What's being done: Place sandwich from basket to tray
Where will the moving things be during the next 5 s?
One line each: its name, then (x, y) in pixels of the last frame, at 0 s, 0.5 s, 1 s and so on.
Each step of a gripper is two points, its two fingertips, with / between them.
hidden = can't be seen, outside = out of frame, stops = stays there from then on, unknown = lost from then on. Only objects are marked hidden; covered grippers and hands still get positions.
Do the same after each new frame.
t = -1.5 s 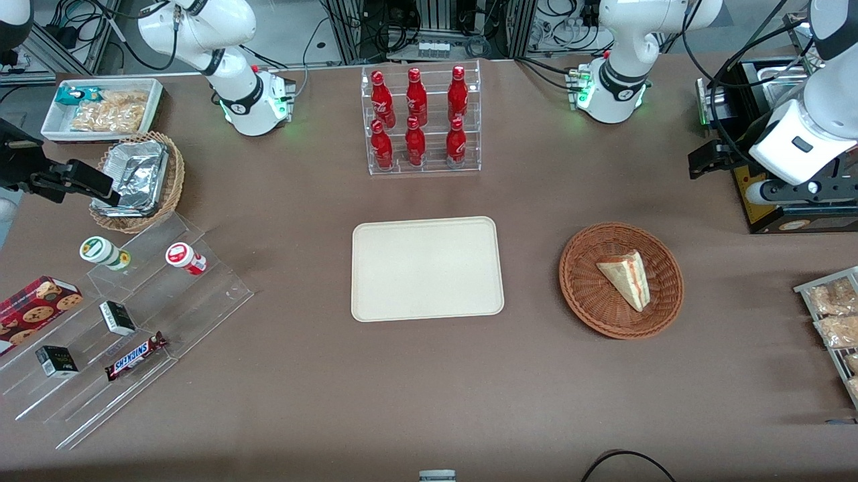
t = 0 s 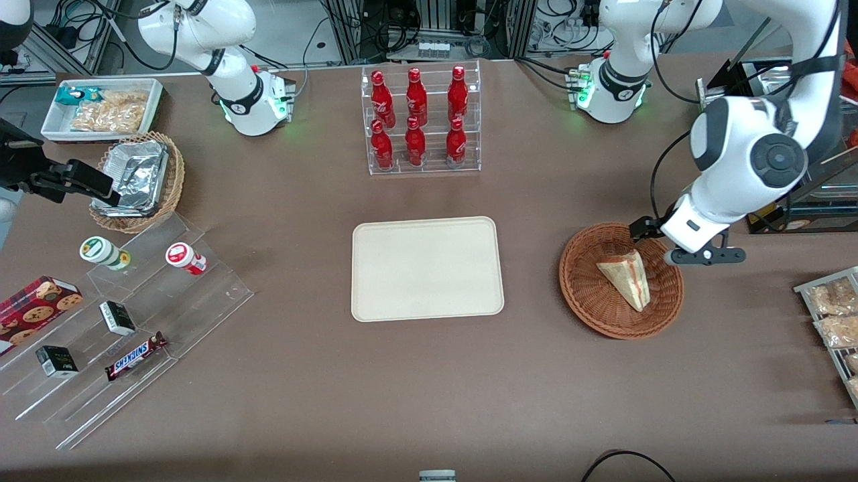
wedge sandwich: (626, 278) (626, 278) (626, 278) (626, 278) (625, 278) (612, 277) (562, 277) (508, 277) (458, 275) (448, 273) (437, 270)
gripper: (637, 239)/(679, 238) (628, 256)/(665, 248) (626, 270)/(651, 248) (619, 275)/(641, 250) (617, 278)/(629, 262) (612, 267)/(618, 262) (564, 256)/(570, 254) (499, 255)/(505, 254) (451, 259)/(456, 257) (426, 254)/(432, 253) (424, 254)/(430, 252)

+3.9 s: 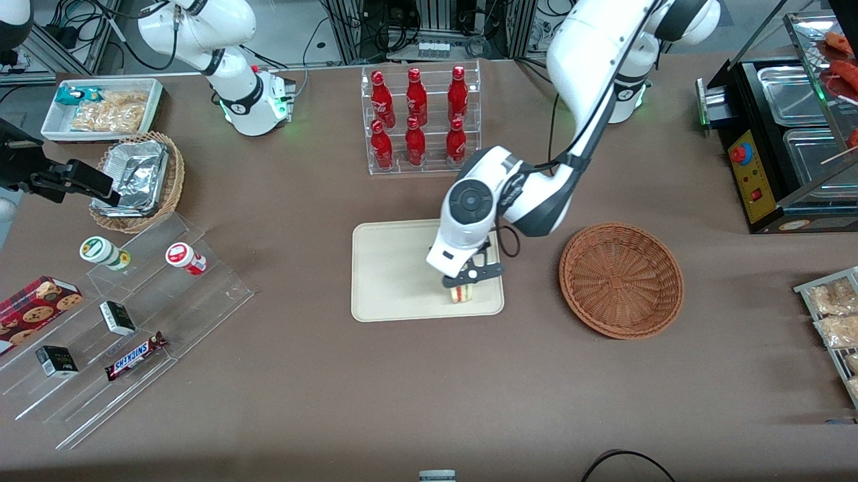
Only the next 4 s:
wedge sandwich: (460, 276) (449, 273) (439, 271) (428, 268) stops
gripper: (457, 258)/(462, 257) (429, 255)/(435, 254) (424, 254)/(430, 252) (411, 257)/(438, 251) (415, 245)/(455, 236) (477, 263)/(517, 246) (565, 264)/(608, 249) (624, 245)/(670, 234) (677, 203)/(728, 204)

